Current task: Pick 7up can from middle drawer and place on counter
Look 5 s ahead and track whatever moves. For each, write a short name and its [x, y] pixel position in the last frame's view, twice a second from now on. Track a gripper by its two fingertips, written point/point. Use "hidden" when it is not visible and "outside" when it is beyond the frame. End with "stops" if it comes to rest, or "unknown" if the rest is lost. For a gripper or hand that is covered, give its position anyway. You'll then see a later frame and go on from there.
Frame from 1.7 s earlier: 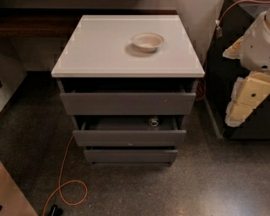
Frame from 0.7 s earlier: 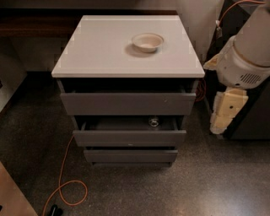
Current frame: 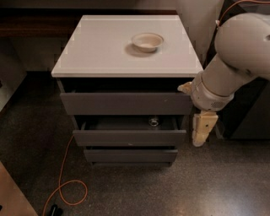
robot gripper: [178, 89]/[197, 145] [169, 103]/[188, 154] [162, 111]/[182, 159] [157, 117]/[176, 162] [151, 122]/[170, 165] [146, 126]/[161, 166] [142, 127]/[154, 166] [142, 127]/[152, 164] [144, 125]/[152, 160] [145, 124]/[152, 154] [146, 127]/[149, 146]

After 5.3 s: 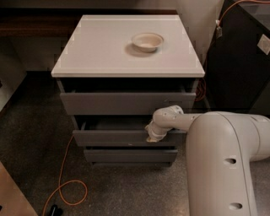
silver 7up can: [154, 117] [154, 122] [154, 128] [155, 132] [155, 134] [155, 136] stops
gray drawer: [130, 124] [130, 129] [129, 135] [129, 139] [129, 140] [129, 142] stops
robot gripper: [146, 128]/[148, 140] [147, 134]/[148, 145] [146, 142]/[147, 152] [145, 147]/[146, 158] [144, 150]/[145, 160] [143, 153]/[144, 163] [143, 154]/[143, 164] [139, 152]/[145, 183] [137, 144]/[146, 185] [139, 137]/[146, 178] [146, 132]/[145, 169]

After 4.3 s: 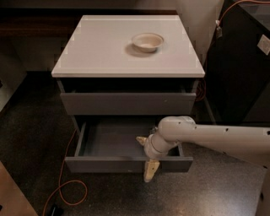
robot gripper: [137, 138]/[146, 181] [144, 133]/[145, 172] [151, 128]/[144, 163] [156, 125]/[144, 157] [157, 125]/[143, 157] [160, 125]/[142, 152] [163, 127]/[139, 151] [166, 130]/[140, 148] [168, 131]/[141, 145] [169, 132]/[142, 144] [169, 133]/[143, 144]

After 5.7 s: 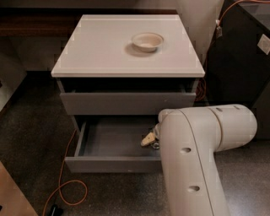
silver 7up can: [156, 137] [155, 137] [154, 137] [145, 138] [135, 137] [126, 134] [119, 128] [119, 125] [118, 118] [116, 105] [116, 87]
robot gripper: [168, 134]/[142, 145] [163, 136]/[146, 144] [159, 138]/[149, 143] [150, 138]/[140, 145] [140, 137]/[132, 146] [131, 135]/[125, 145] [124, 129]/[119, 140] [125, 127]/[120, 138] [124, 120]/[119, 132] [123, 108]/[118, 120] [124, 89]/[118, 102]

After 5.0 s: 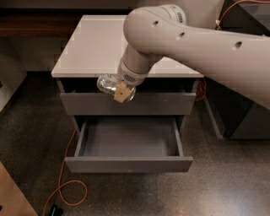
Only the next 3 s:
silver 7up can: [116, 87] [114, 72] [110, 62] [104, 56] [102, 55] stops
robot gripper: [124, 89]/[118, 102] [121, 73]/[117, 85] [116, 63]/[112, 75] [110, 56]/[106, 68] [107, 54]/[103, 66] [105, 55]/[101, 67] [103, 56]/[99, 68]

